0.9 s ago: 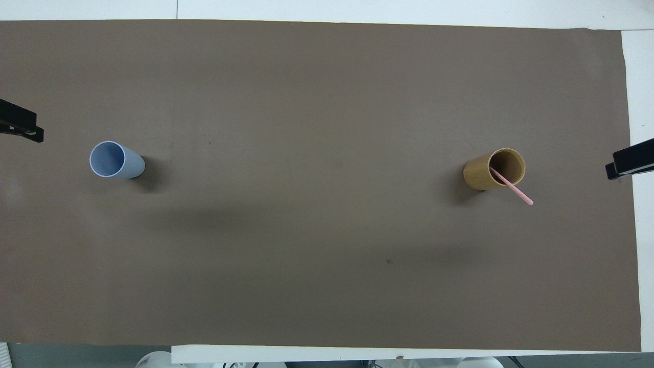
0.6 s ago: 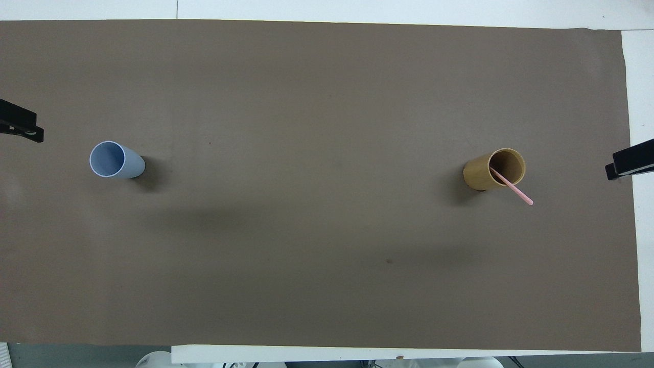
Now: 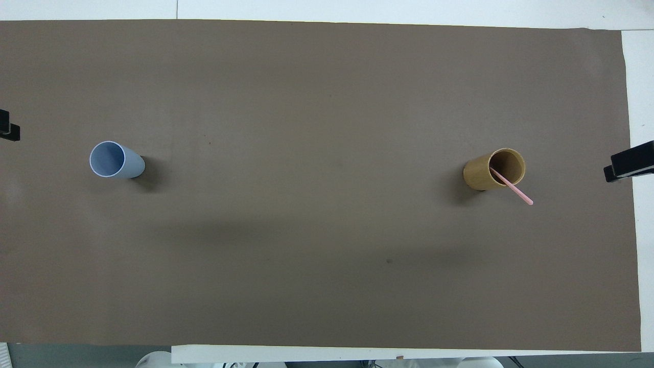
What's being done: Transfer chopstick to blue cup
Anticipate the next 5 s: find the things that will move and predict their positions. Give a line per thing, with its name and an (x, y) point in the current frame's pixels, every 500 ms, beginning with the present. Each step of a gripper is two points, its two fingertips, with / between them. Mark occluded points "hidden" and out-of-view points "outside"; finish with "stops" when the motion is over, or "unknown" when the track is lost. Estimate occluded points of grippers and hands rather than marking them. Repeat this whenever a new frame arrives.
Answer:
blue cup: (116, 160) (116, 160) (116, 160) (116, 160) (116, 160) (121, 160) (159, 153) (225, 164) (296, 189) stops
robot's left gripper: (9, 133)/outside outside outside (10, 166)/outside (71, 155)/(23, 165) (104, 157)/(65, 166) (98, 162)/(95, 163) (226, 165)/(224, 166) (278, 194)/(276, 194) (279, 194)/(277, 195) (288, 179)/(256, 193)
robot's right gripper: outside/(611, 174) outside/(610, 175) outside/(610, 176) outside/(610, 177) outside/(610, 179) outside/(609, 181) outside/(609, 183) outside/(603, 192) (613, 179)/(560, 184) (558, 190)/(518, 194) (550, 194)/(515, 197)

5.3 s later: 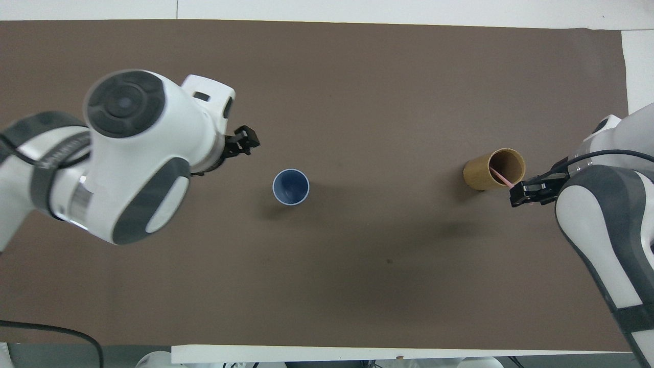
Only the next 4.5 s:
pink chopstick: (510, 185) (509, 185) (525, 179) (497, 182) (425, 194) (314, 206) hidden hidden (288, 208) (288, 208)
robot's left gripper: (241, 149)/(199, 169) (47, 131)/outside stops
robot's right gripper: (541, 198)/(514, 200) (527, 199)/(517, 200) (532, 199)/(528, 199) (613, 214)/(608, 214) (452, 223)/(447, 224) (290, 233)/(285, 233) (296, 233)/(291, 233) (308, 228)/(287, 224) (414, 155)/(362, 145) (639, 131)/(570, 130)

